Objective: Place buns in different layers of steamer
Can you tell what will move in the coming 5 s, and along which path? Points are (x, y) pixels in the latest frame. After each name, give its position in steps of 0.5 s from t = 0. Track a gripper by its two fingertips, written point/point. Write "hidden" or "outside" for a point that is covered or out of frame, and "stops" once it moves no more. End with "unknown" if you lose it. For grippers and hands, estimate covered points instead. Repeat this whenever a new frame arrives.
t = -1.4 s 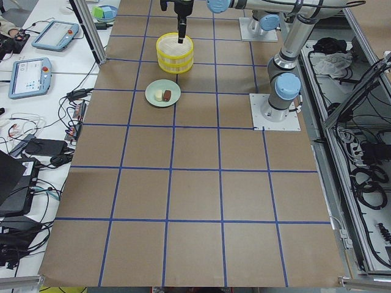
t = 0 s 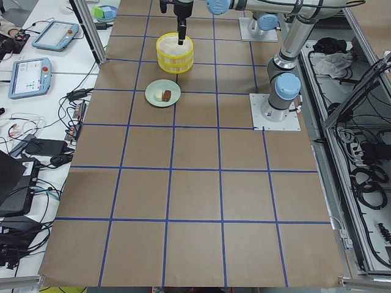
white bun: (159, 95) (159, 95) (159, 95) (159, 95) (159, 95) (159, 95) (159, 95) (159, 95) (158, 94) (154, 88) (157, 74)
yellow steamer layer: (175, 49) (175, 49) (175, 49) (175, 49) (175, 46) (176, 43) (180, 34) (187, 16) (194, 0) stops
left gripper: (180, 45)/(181, 40) (170, 56)/(171, 51) (160, 67)/(161, 61) (150, 78)/(151, 72) (150, 86)/(151, 81) (151, 95)/(153, 88) (152, 100)/(154, 93) (154, 99)/(155, 93) (155, 98)/(156, 92) (151, 90)/(152, 85) (154, 75)/(155, 70)

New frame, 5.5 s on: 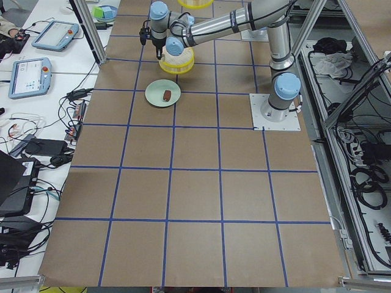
white bun: (162, 57) (168, 56) (173, 55) hidden hidden hidden hidden hidden hidden hidden hidden
brown bun: (167, 96) (167, 96) (167, 96) (167, 96) (167, 96) (167, 96) (167, 96) (167, 96) (167, 96) (164, 92) (161, 87)
yellow steamer layer: (195, 0) (195, 0) (195, 0) (188, 13) (182, 27) (176, 40) (175, 42) (175, 45) (175, 47) stops
left gripper: (159, 59)/(160, 54) (166, 58)/(167, 53) (172, 57)/(173, 52) (170, 70)/(170, 65) (167, 84)/(168, 78) (164, 98)/(165, 91) (164, 98)/(165, 92) (164, 99)/(165, 93) (164, 99)/(165, 94) (162, 95)/(163, 90) (159, 90)/(160, 85)
right gripper: outside outside outside outside outside (173, 29)/(173, 27) (174, 31)/(174, 29) (174, 33)/(174, 31) (174, 35)/(174, 33) stops

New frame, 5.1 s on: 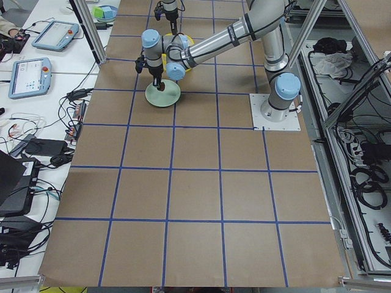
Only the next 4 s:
brown bun: (161, 86) (162, 65) (168, 47) (171, 40) (168, 43) stops
left gripper: (158, 89)/(159, 84) (160, 68)/(162, 63) (168, 50)/(169, 46) (174, 42)/(174, 37) (175, 42)/(175, 36) (176, 41)/(177, 35) (178, 39)/(178, 34) (179, 40)/(179, 35) (177, 44)/(178, 39)

